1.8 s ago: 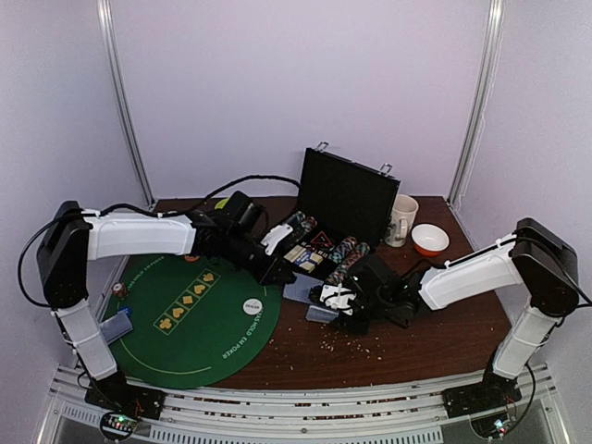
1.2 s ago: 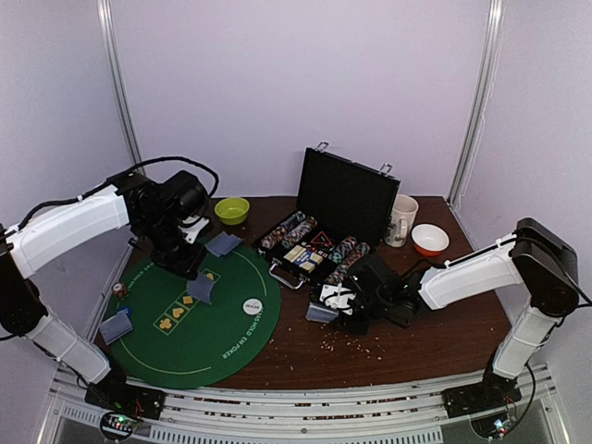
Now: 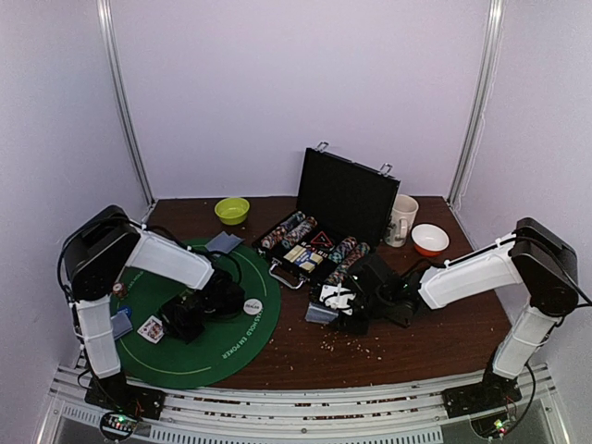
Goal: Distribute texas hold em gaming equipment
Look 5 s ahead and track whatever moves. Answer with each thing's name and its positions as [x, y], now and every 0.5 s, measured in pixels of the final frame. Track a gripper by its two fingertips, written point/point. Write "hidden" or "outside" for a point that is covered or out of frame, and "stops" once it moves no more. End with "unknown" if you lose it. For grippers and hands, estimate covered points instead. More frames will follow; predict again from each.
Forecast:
black ace playing card: [323, 312] [323, 312] [323, 312] [323, 312] [323, 312] [322, 313] [320, 314] [318, 314] [313, 311] [277, 293] [234, 272]
left gripper: [165, 327]/[165, 330] [168, 326]/[168, 329] [169, 323]/[172, 331] [199, 313]/[210, 320] [280, 302]/[292, 290] [305, 307]/[312, 295] [310, 311]/[314, 304] [307, 310]/[309, 308] [302, 305]/[303, 302] [267, 287]/[269, 284] [211, 267]/[213, 265]

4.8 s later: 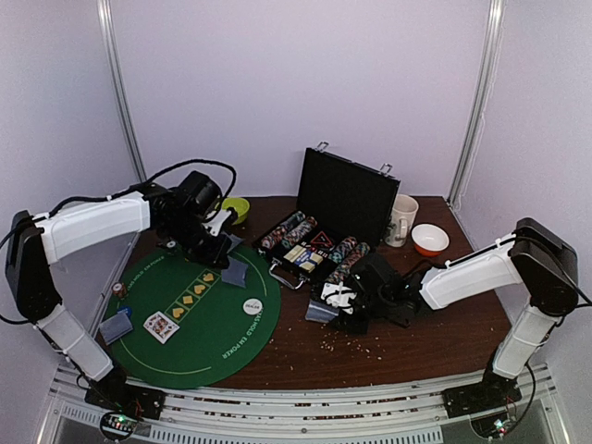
black ace playing card: [234, 272] hidden hidden [174, 302] [175, 310] stops
left gripper: [225, 266]/[228, 264] [185, 270]/[186, 269] [182, 287]/[184, 288] [182, 300]/[182, 303] [183, 307]/[183, 309] [183, 308]/[183, 311] [181, 307]/[185, 314] [190, 301]/[202, 312] [240, 297]/[255, 299] [305, 305]/[314, 293] [314, 310]/[318, 303]

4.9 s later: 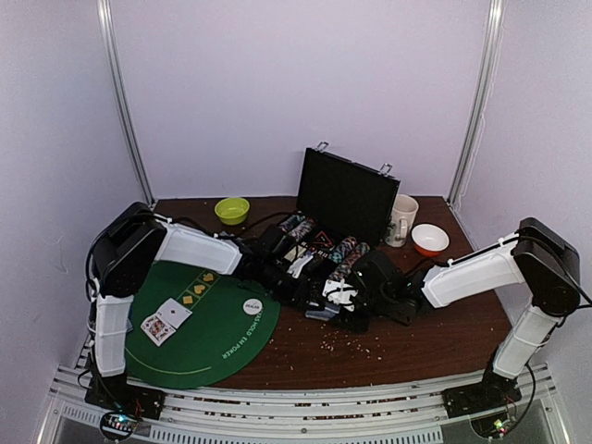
ace of diamonds playing card: [323, 311] [320, 311] [316, 310] [275, 296] [223, 277] hidden [188, 285] [188, 288] [188, 293] stops
left gripper: [314, 311]/[319, 302] [313, 308]/[315, 305] [307, 306]/[309, 303] [268, 291]/[270, 288] [220, 271]/[223, 269] [188, 262]/[190, 262] [192, 277]/[194, 279] [195, 286]/[195, 289] [195, 291]/[196, 294] [203, 292]/[210, 296] [215, 292]/[231, 298]

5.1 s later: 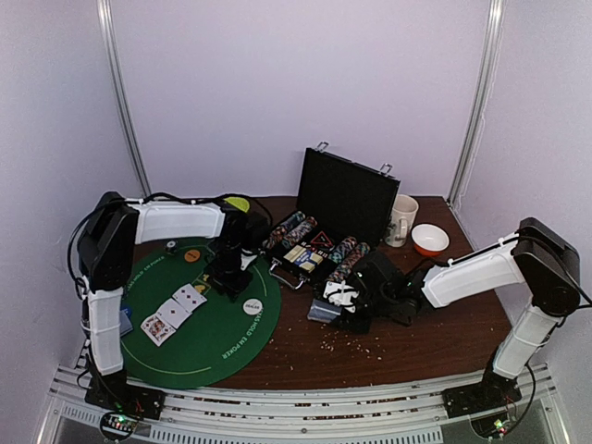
blue-backed playing card: [324, 311] [323, 311] [323, 311] [323, 311] [319, 309] [317, 309] [292, 298] [230, 271] [207, 281] [204, 285] [202, 286]
left gripper: [217, 292]/[234, 299] [295, 295]/[304, 285] [315, 311]/[320, 303] [316, 308]/[318, 305] [311, 306]/[313, 303] [305, 305]/[307, 302] [277, 292]/[280, 290] [219, 264]/[222, 261] [198, 273]/[201, 271] [196, 278]/[199, 276] [194, 279]/[196, 277]

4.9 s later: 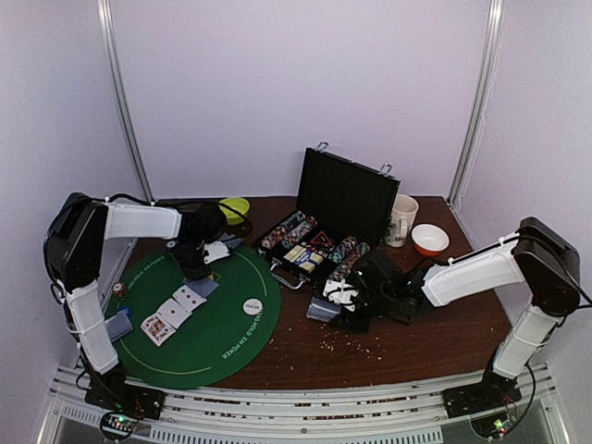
left gripper: [193, 278]/[196, 277] [196, 282]/[199, 280] [193, 283]/[196, 281] [194, 282]/[203, 279] [203, 273]/[217, 267] [234, 261]/[250, 250] [300, 303]/[313, 292] [313, 309]/[321, 300] [316, 310]/[319, 305] [311, 307]/[312, 304] [305, 302]/[307, 299]

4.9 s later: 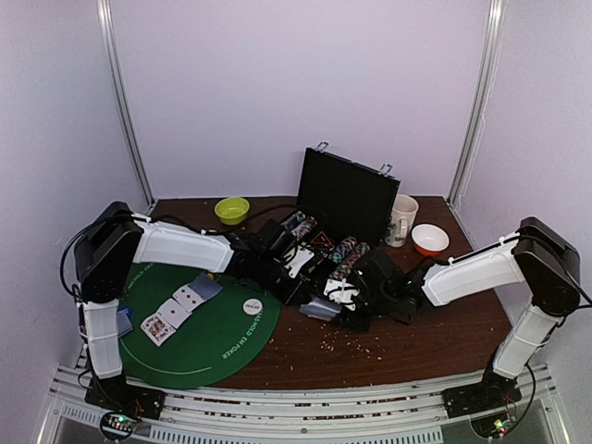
blue-backed card deck: [326, 311] [326, 311] [326, 311] [326, 311] [326, 311] [326, 311] [325, 311] [323, 310] [321, 312] [313, 330] [314, 333]
blue-backed playing card: [318, 308] [314, 306] [258, 261] [217, 262] [220, 270] [218, 271] [219, 271] [221, 273] stops
left gripper: [305, 302]/[307, 300] [302, 298]/[304, 295] [249, 252]/[252, 250] [207, 253]/[210, 251] [211, 261]/[214, 258] [210, 261]/[213, 258] [208, 257]/[219, 251] [210, 251]/[221, 244] [210, 242]/[222, 234] [199, 220]/[212, 205] [184, 221]/[193, 198]
right gripper: [328, 302]/[331, 319] [328, 302]/[331, 319] [328, 302]/[331, 319] [328, 302]/[331, 319] [328, 302]/[331, 319] [328, 302]/[331, 319] [327, 302]/[330, 319] [324, 301]/[329, 319] [319, 302]/[327, 322] [296, 314]/[320, 345] [298, 278]/[325, 314]

